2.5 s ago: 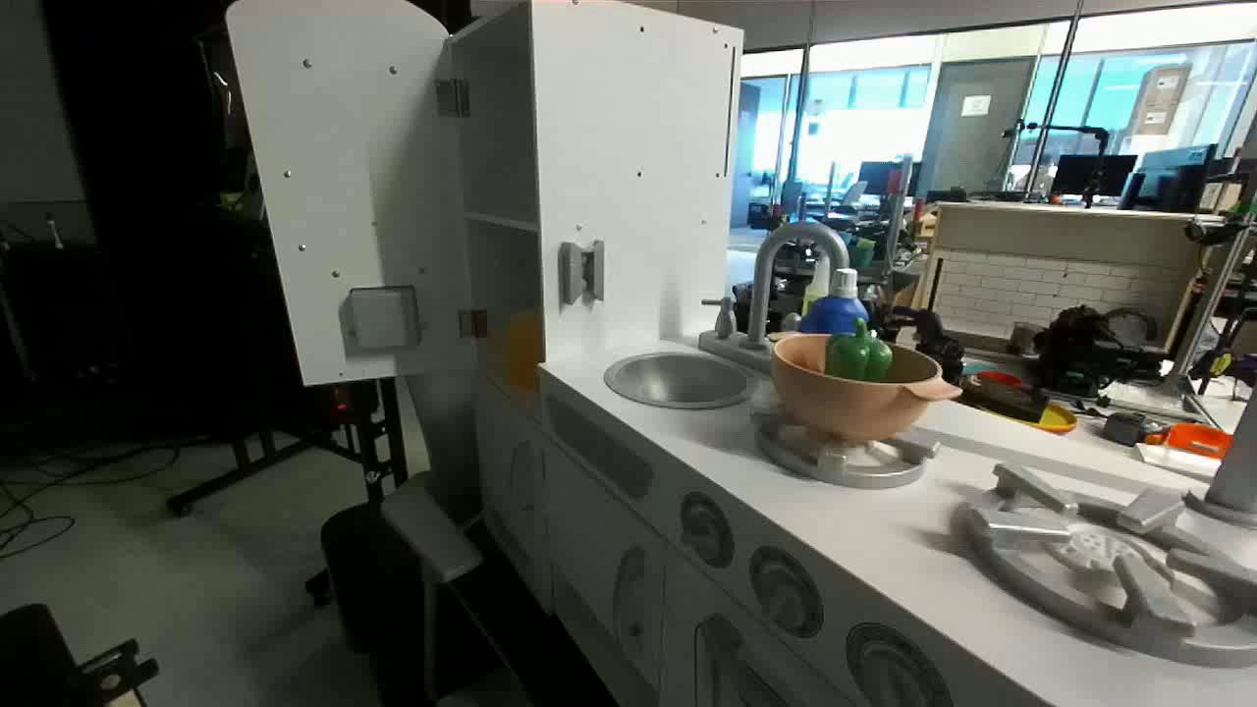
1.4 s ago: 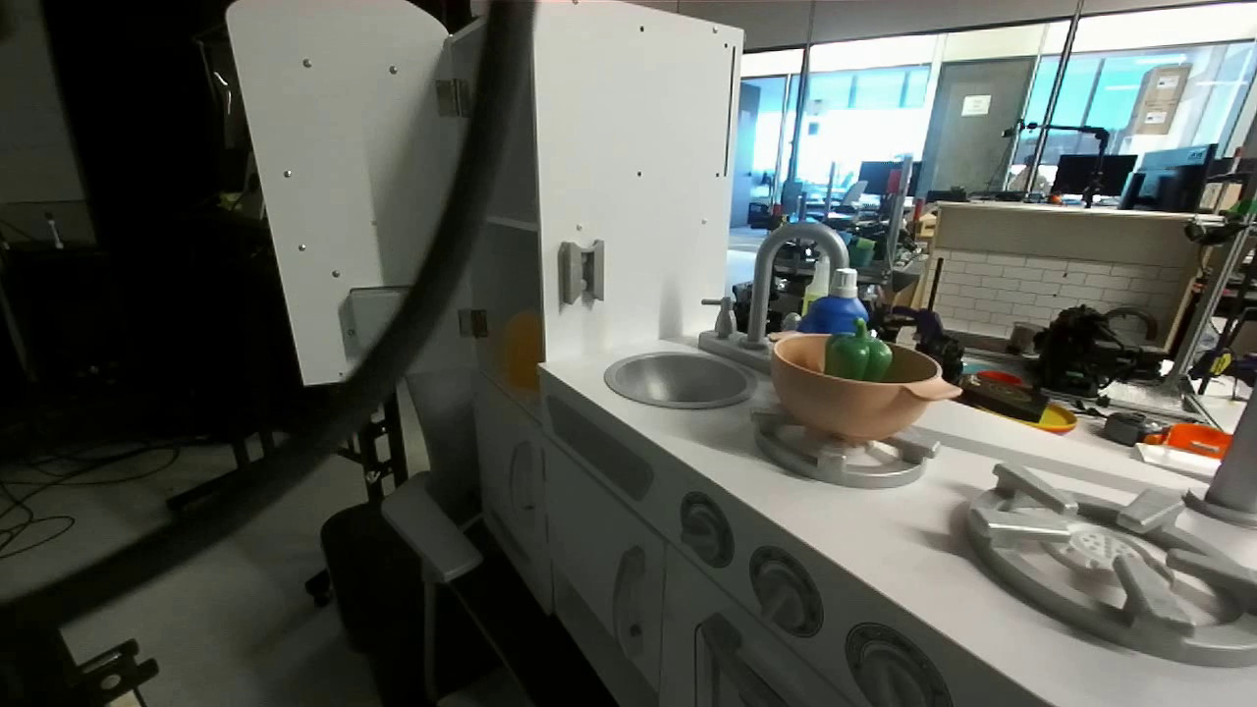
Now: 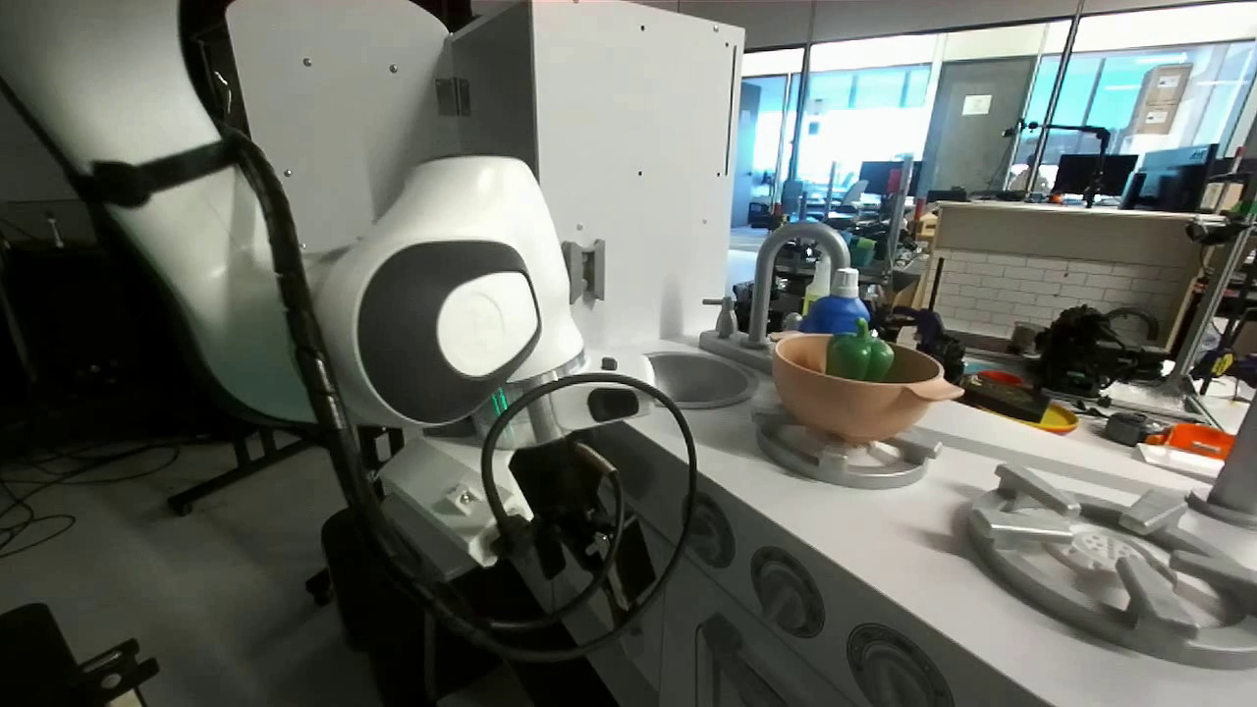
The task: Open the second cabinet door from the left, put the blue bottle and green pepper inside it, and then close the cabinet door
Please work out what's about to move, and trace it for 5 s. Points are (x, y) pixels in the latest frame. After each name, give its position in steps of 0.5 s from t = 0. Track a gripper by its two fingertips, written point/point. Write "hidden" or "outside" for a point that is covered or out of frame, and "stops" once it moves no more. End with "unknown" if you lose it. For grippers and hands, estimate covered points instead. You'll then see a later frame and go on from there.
small white cabinet door: (601, 556) (601, 556) (601, 556) (601, 556) (601, 556) (601, 556) (600, 557) (596, 561) (588, 566) (563, 572) (523, 575)
gripper: (626, 619)/(559, 575) (651, 616)/(585, 580) (636, 644)/(574, 599) (646, 623)/(586, 577) (651, 613)/(591, 569) (647, 607)/(603, 574) (639, 593)/(629, 584) (630, 596)/(622, 586) (600, 608)/(595, 598) (563, 617)/(560, 605) (500, 616)/(502, 604)

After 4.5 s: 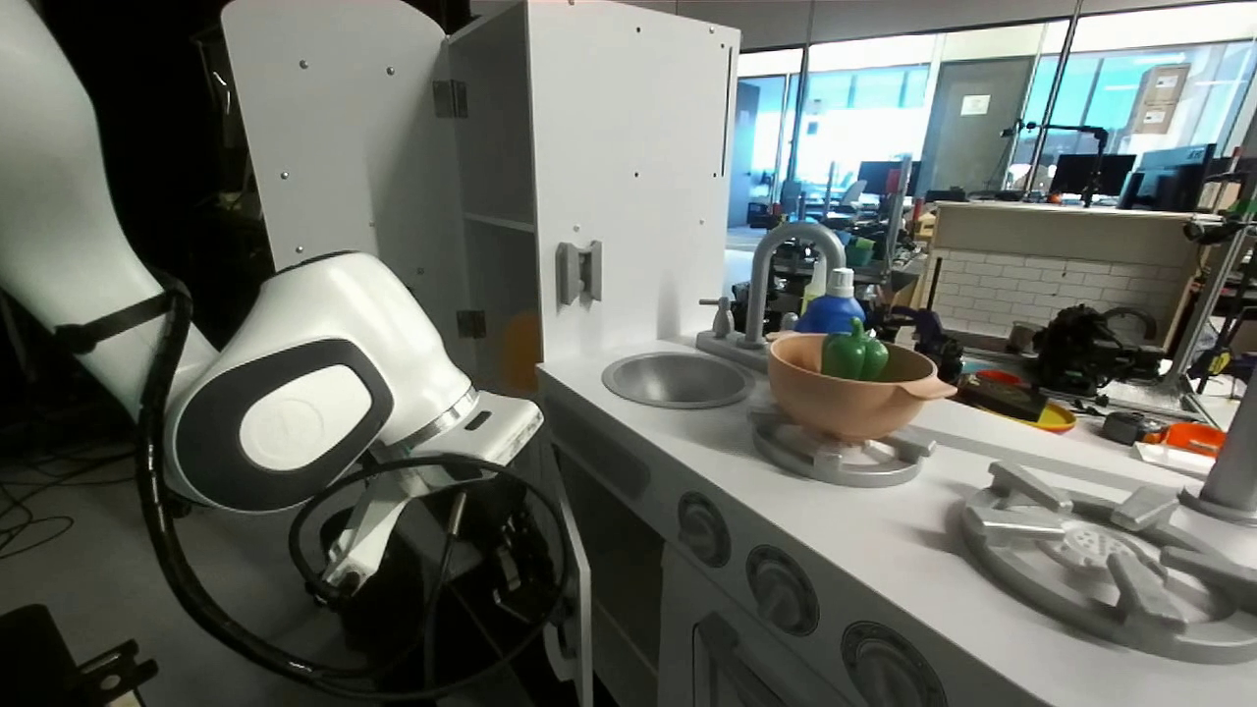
small white cabinet door: (566, 571) (526, 575) (489, 570) (468, 556) (446, 543) stops
gripper: (566, 616)/(563, 605) (505, 617)/(506, 605) (453, 603)/(457, 592) (345, 533)/(354, 506) (324, 469)/(320, 444) (336, 384)/(305, 374) (371, 310)/(315, 313) (521, 279)/(449, 287) (685, 238)/(601, 248) (770, 251)/(692, 253) (814, 280)/(744, 276)

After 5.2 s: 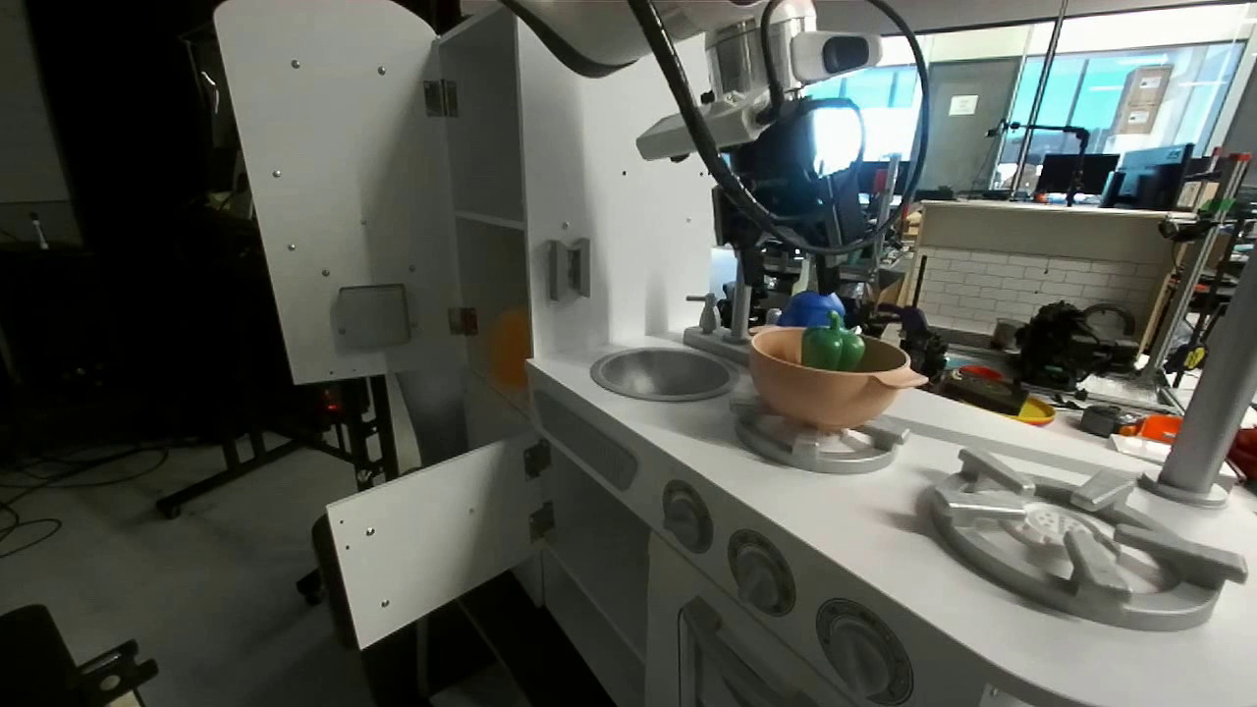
blue detergent bottle: (813, 328) (813, 328) (813, 328) (812, 327) (810, 326) (807, 298) (778, 250) (675, 202) (602, 187) (544, 175) (464, 180)
gripper: (830, 292)/(760, 286) (854, 313)/(786, 302) (851, 318)/(787, 304) (847, 322)/(786, 308) (831, 327)/(797, 318) (833, 312)/(802, 304) (805, 233)/(772, 231) (693, 182)/(657, 183) (642, 184)/(597, 183) (595, 161)/(535, 151) (519, 172)/(452, 149)

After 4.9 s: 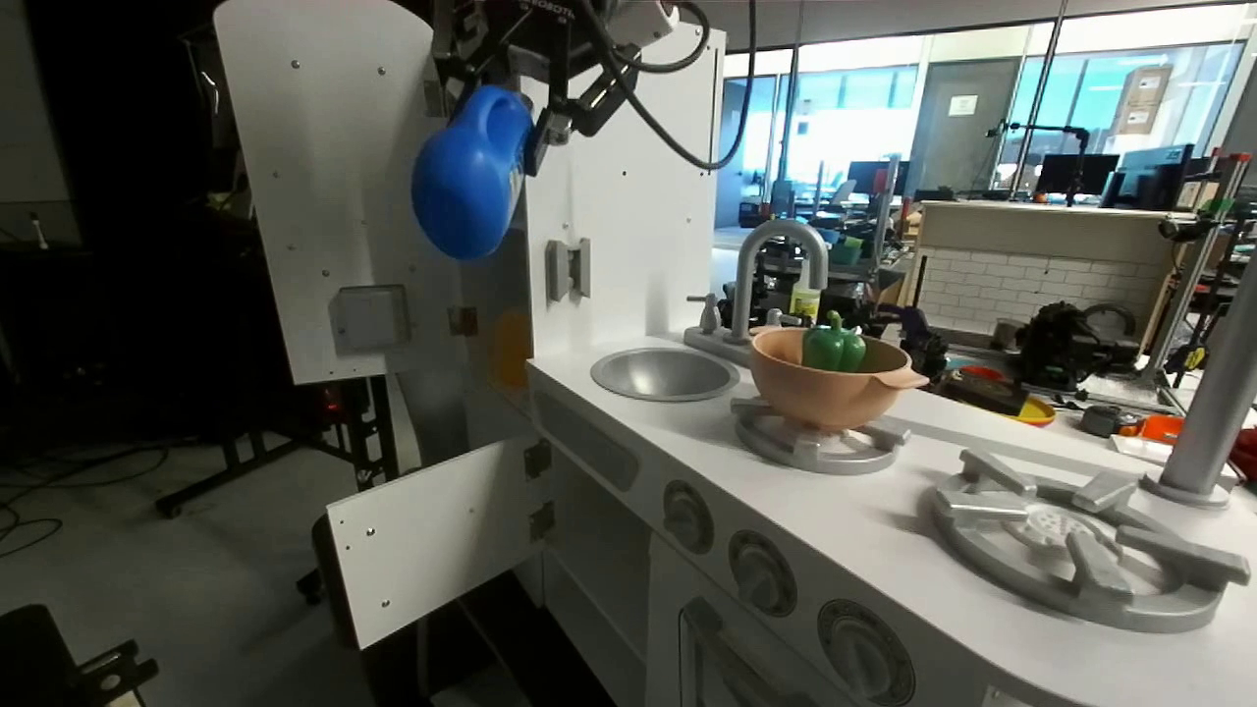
blue detergent bottle: (473, 173) (406, 227) (361, 243) (260, 297) (300, 382) (339, 445) (390, 485) (438, 523) (480, 557) (522, 590) (545, 595)
gripper: (527, 165)/(460, 144) (469, 227)/(399, 198) (434, 240)/(360, 214) (346, 288)/(266, 261) (373, 360)/(298, 348) (397, 417)/(334, 414) (434, 460)/(381, 461) (473, 494)/(424, 496) (506, 541)/(462, 541) (542, 570)/(505, 567) (572, 549)/(539, 547)

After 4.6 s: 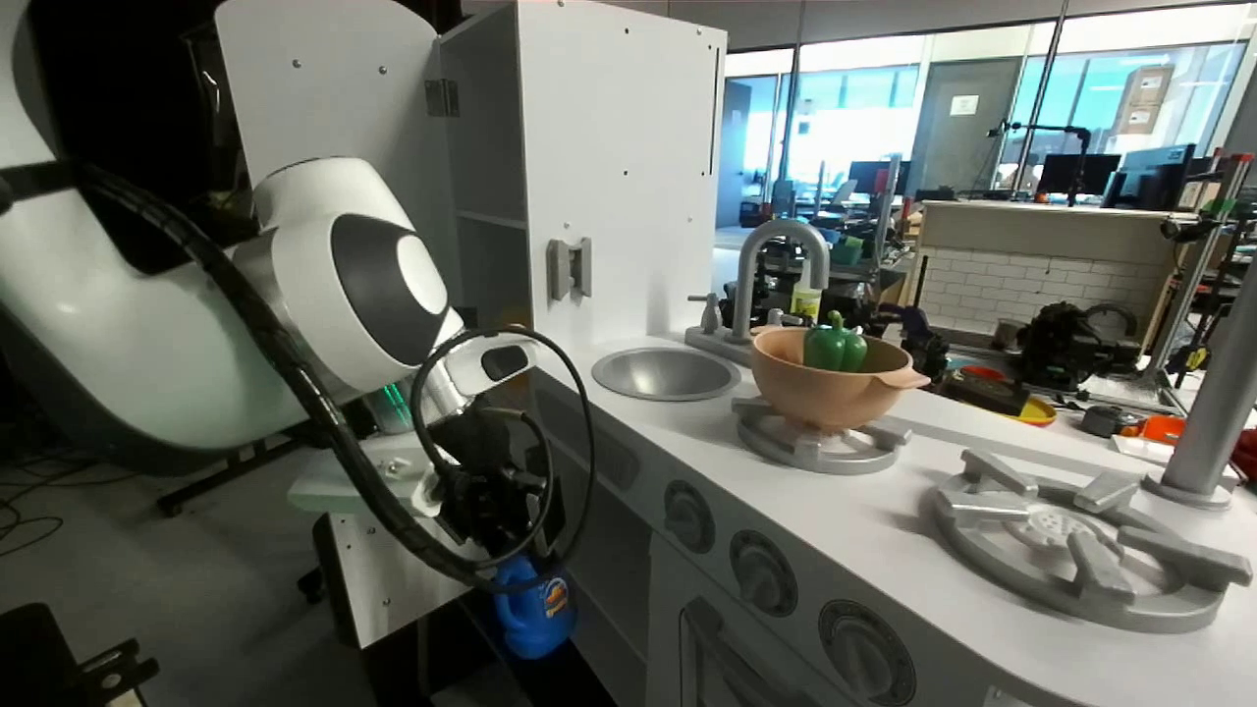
blue detergent bottle: (530, 597) (549, 594) (568, 592) (586, 588) (603, 571) (619, 558) (629, 560) (634, 567) (625, 573) stops
gripper: (550, 569)/(513, 567) (576, 542)/(543, 541) (583, 540)/(553, 540) (600, 560)/(572, 560) (629, 551)/(603, 550) (637, 527)/(612, 527) (646, 541)/(620, 542) (655, 544)/(628, 547) (655, 538)/(603, 543) (653, 536)/(600, 541) (641, 523)/(591, 529)

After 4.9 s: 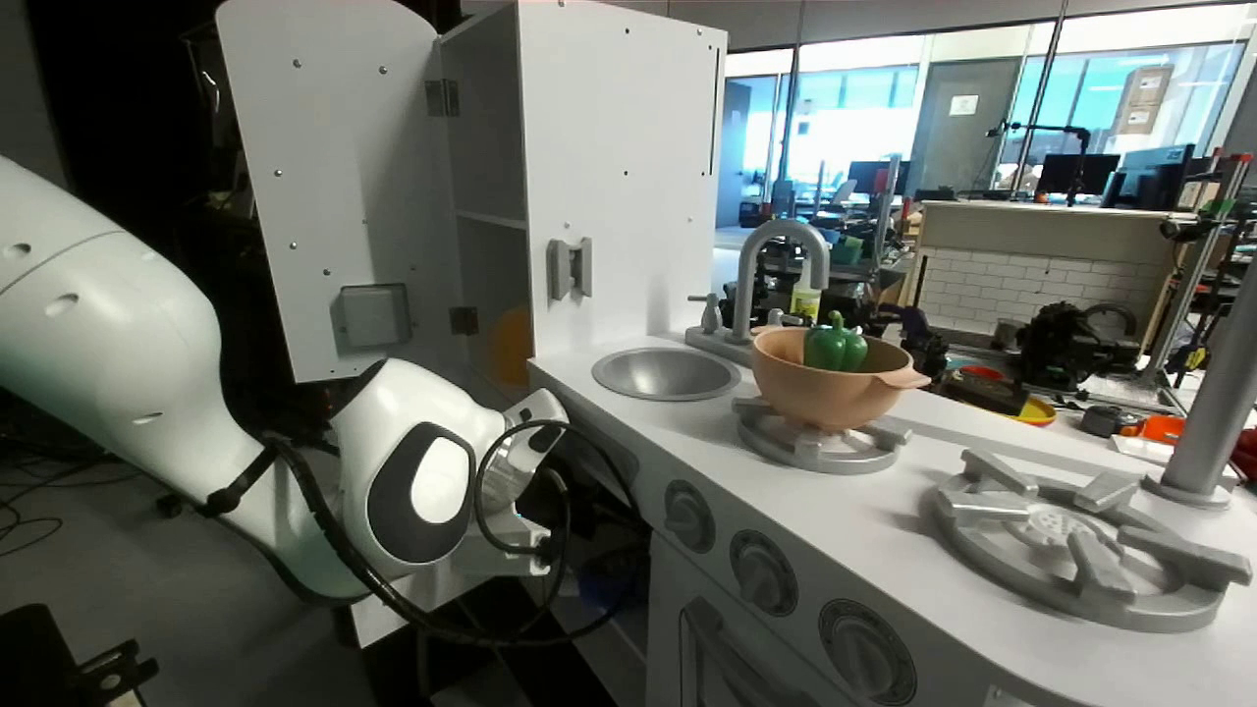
gripper: (643, 526)/(593, 531) (637, 520)/(586, 527) (625, 521)/(574, 522) (609, 530)/(557, 526) (590, 498)/(531, 499) (612, 429)/(539, 434) (680, 273)/(579, 294) (755, 174)/(631, 194) (866, 226)/(736, 244) (904, 295)/(780, 305) (899, 319)/(779, 325)

